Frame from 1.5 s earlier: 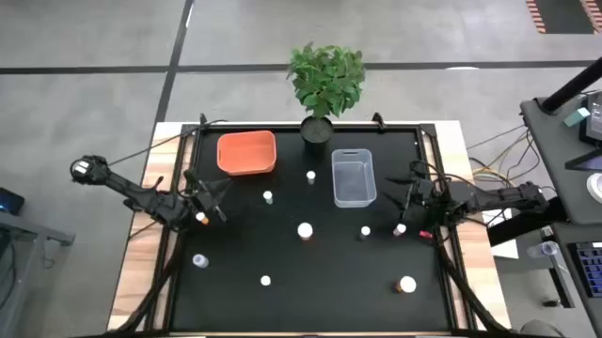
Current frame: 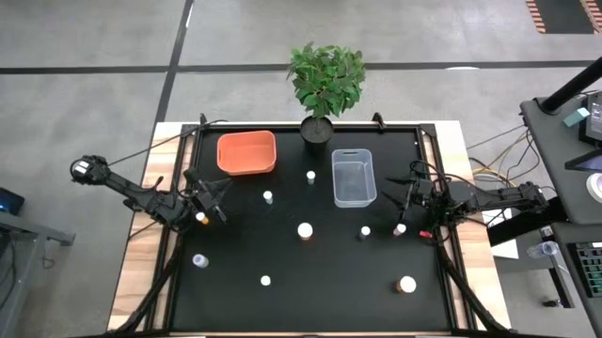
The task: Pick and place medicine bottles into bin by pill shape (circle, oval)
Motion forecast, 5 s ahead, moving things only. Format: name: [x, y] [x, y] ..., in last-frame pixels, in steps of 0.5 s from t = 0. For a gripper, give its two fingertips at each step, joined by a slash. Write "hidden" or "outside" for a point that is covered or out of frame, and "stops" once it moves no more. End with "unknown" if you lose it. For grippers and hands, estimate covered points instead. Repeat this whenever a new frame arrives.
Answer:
left gripper: [232, 179]/[226, 221] [232, 179]/[226, 221] [232, 179]/[226, 221] [232, 179]/[226, 221] [232, 179]/[225, 219] [226, 173]/[215, 202] [224, 172]/[213, 195] stops
right gripper: [385, 178]/[382, 192] [385, 178]/[382, 192] [385, 178]/[382, 192] [383, 180]/[382, 192] [383, 181]/[383, 190] [387, 173]/[384, 181] [390, 168]/[387, 177] [390, 167]/[390, 175] [388, 161]/[388, 170] [373, 184]/[368, 192] [384, 207]/[386, 223]

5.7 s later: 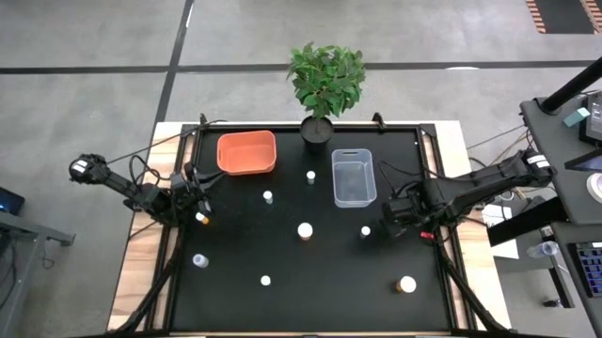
right gripper: [392, 220]/[399, 236] [394, 222]/[401, 238] [396, 224]/[401, 236] [397, 226]/[401, 235] [392, 207]/[395, 215] [382, 186]/[383, 195] [356, 165]/[354, 172] [355, 161]/[353, 168] [360, 165]/[358, 174] [361, 162]/[359, 174] [362, 159]/[360, 174]

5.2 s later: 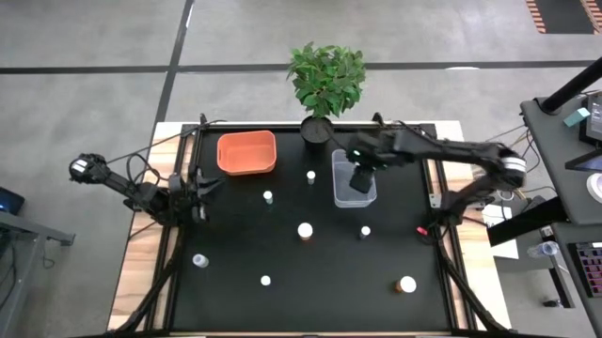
left gripper: [225, 177]/[218, 192] [240, 181]/[232, 190] [276, 197]/[270, 205] [268, 211]/[263, 226] [278, 253]/[267, 268] [277, 266]/[265, 280] [274, 270]/[261, 284] [271, 274]/[259, 286] [269, 277]/[262, 284] [269, 278]/[262, 285] [265, 212]/[262, 221]
right gripper: [363, 158]/[360, 175] [363, 176]/[361, 185] [373, 182]/[372, 190] [392, 173]/[392, 179] stops

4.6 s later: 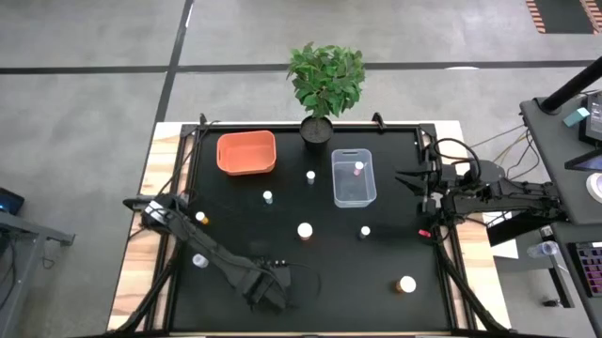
left gripper: [269, 278]/[262, 285] [264, 196]/[262, 205] [244, 152]/[248, 159] [231, 140]/[236, 147] [227, 140]/[233, 148] [228, 144]/[233, 151] [228, 144]/[233, 151] [228, 144]/[233, 151] [226, 142]/[235, 153] stops

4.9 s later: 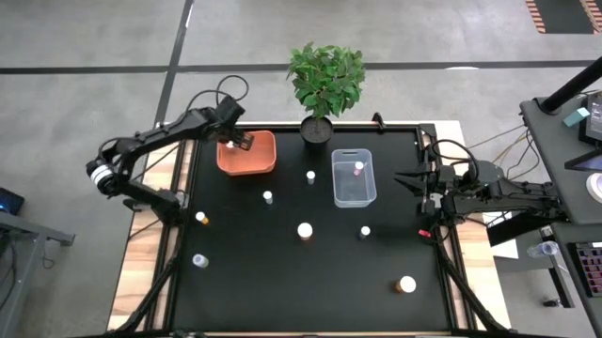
left gripper: [223, 132]/[233, 146] [252, 163]/[254, 180] [268, 204]/[265, 221] [275, 229]/[268, 247] [272, 219]/[268, 239] [266, 204]/[264, 226] [261, 198]/[257, 219] [257, 196]/[252, 214] [254, 194]/[250, 211] stops
right gripper: [393, 172]/[392, 178] [393, 172]/[392, 178] [393, 172]/[392, 178] [381, 182]/[381, 189] [355, 188]/[355, 195] [333, 192]/[334, 200] [314, 193]/[315, 203] [293, 191]/[296, 204] [278, 191]/[280, 205] [269, 191]/[271, 206] [267, 192]/[269, 207]

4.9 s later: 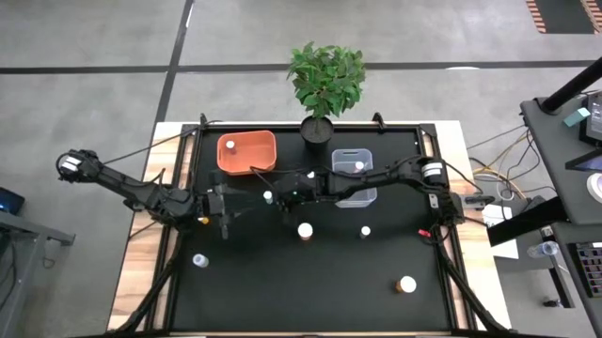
small green bottle with white cap: [268, 197] [268, 199] [267, 201] [267, 202] [266, 202] [266, 202] [266, 202] [267, 204] hidden hidden [350, 163]
right gripper: [267, 192]/[269, 207] [266, 193]/[268, 207] [265, 195]/[267, 207] [264, 196]/[266, 207] [264, 198]/[265, 207] [264, 198]/[265, 207] [264, 198]/[265, 207] [265, 200]/[266, 208] [277, 198]/[277, 207] [317, 180]/[318, 189] [350, 160]/[348, 168]

